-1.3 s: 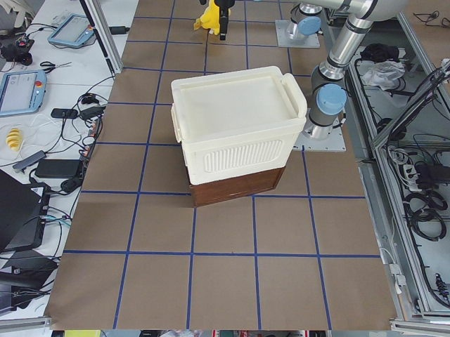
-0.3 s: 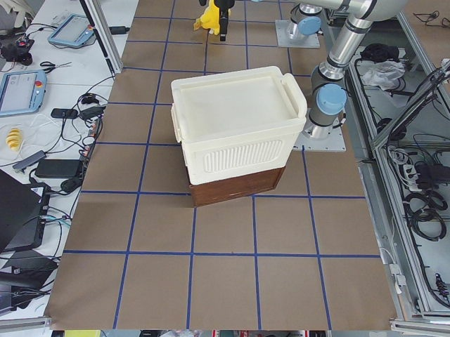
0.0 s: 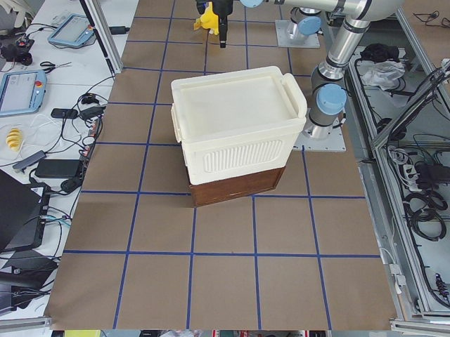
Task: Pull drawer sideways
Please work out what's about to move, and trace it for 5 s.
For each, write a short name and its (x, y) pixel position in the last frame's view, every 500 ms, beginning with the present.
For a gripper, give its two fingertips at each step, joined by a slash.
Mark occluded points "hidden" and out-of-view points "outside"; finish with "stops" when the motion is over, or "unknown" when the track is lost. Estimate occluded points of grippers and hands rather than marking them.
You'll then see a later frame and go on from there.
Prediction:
black two-finger gripper: (223, 48)/(223, 43) (223, 64)/(221, 60) (224, 81)/(219, 77) (224, 98)/(217, 94) (223, 105)/(214, 103) (221, 111)/(210, 111) (220, 116)/(209, 116) stops

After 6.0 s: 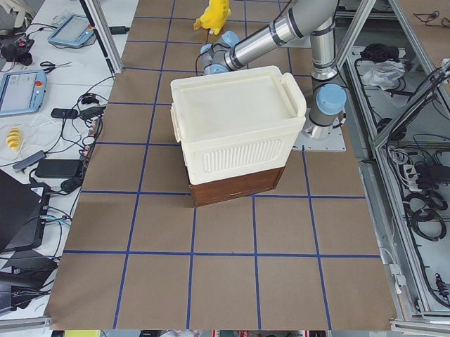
black two-finger gripper: (220, 114)/(209, 114) (220, 112)/(209, 112) (220, 109)/(208, 109) (219, 107)/(208, 107) (218, 104)/(207, 104) (218, 103)/(207, 103) (217, 102)/(207, 101) (218, 101)/(207, 100) (218, 99)/(207, 98) (218, 99)/(207, 97) (218, 93)/(208, 91)

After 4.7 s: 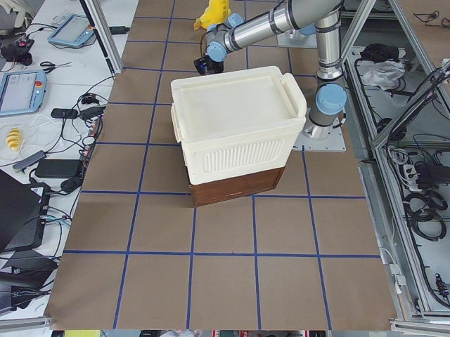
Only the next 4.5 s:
black two-finger gripper: (218, 98)/(207, 97) (218, 88)/(208, 86) (217, 78)/(209, 75) (218, 68)/(211, 64) (223, 58)/(219, 54) (228, 48)/(227, 43) (230, 46)/(229, 41) (226, 46)/(226, 42) (222, 47)/(222, 42) (217, 47)/(218, 42)

